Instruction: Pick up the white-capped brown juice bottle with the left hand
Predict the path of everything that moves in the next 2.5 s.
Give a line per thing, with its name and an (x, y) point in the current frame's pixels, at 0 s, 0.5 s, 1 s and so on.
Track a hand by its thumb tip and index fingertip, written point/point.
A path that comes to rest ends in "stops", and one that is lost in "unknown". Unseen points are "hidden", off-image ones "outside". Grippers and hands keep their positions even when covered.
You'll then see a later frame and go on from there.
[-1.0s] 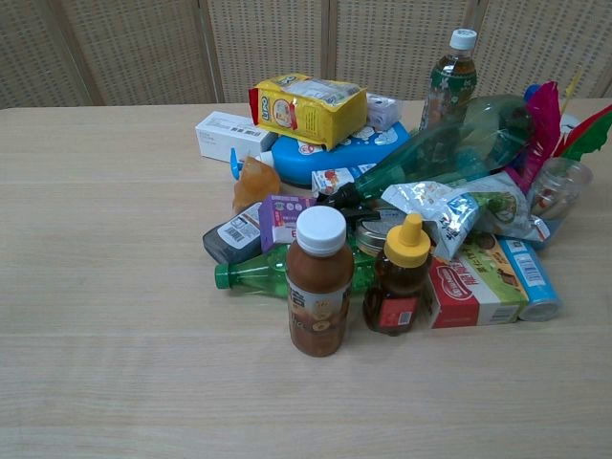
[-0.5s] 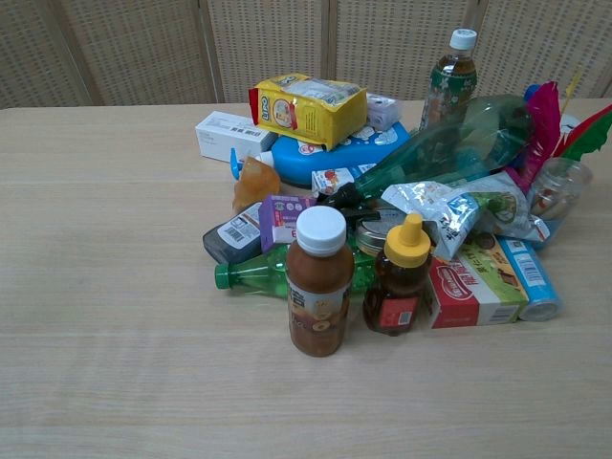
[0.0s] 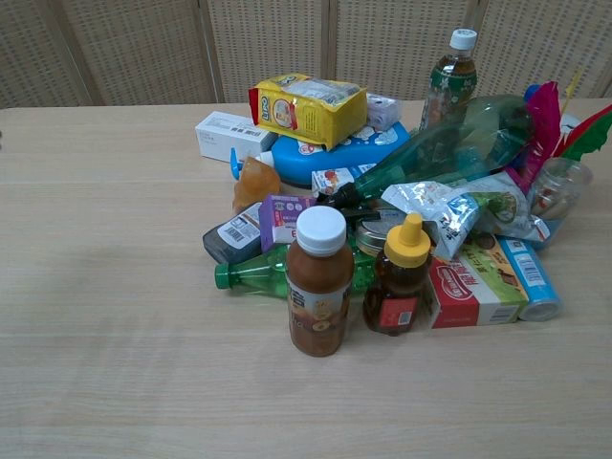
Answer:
white-capped brown juice bottle: (319, 284) (319, 284) (319, 284) (319, 284) (317, 264) (222, 129)
five-fingered robot hand: outside (105, 297)/(159, 188) (226, 315)/(258, 208) (310, 323)/(322, 220) (322, 275)/(338, 216) (219, 133)/(232, 84)

